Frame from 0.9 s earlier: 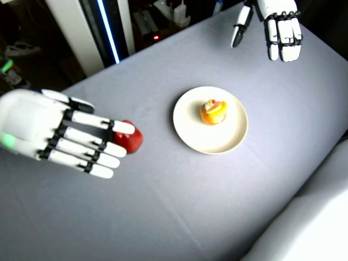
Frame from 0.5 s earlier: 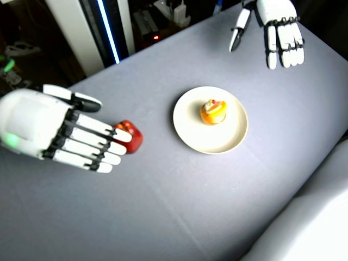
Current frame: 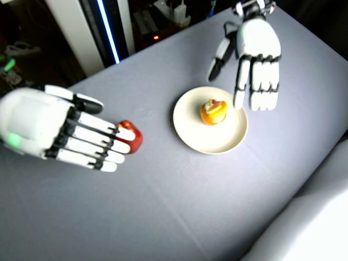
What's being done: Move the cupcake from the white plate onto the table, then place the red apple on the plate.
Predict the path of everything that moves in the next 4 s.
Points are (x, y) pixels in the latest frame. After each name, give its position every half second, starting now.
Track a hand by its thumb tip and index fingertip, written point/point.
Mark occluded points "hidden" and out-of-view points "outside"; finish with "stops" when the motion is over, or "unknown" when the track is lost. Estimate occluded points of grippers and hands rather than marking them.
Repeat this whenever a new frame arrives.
orange cupcake: (214, 112) (214, 112) (228, 96) (242, 80) (249, 70) stops
left robot hand: (102, 108)/(134, 136) (108, 106)/(141, 133) (108, 106)/(140, 134) (108, 106)/(140, 136) (108, 108)/(139, 135) (107, 108)/(138, 135) (109, 101)/(148, 127) (114, 118)/(146, 142) (196, 87)/(219, 95)
right robot hand: (210, 80)/(238, 108) (198, 96)/(210, 127) (215, 86)/(226, 110) (231, 77)/(242, 93) (239, 69)/(250, 81) (231, 66)/(254, 89) (223, 51)/(258, 64) (224, 45)/(264, 52) (225, 45)/(264, 52)

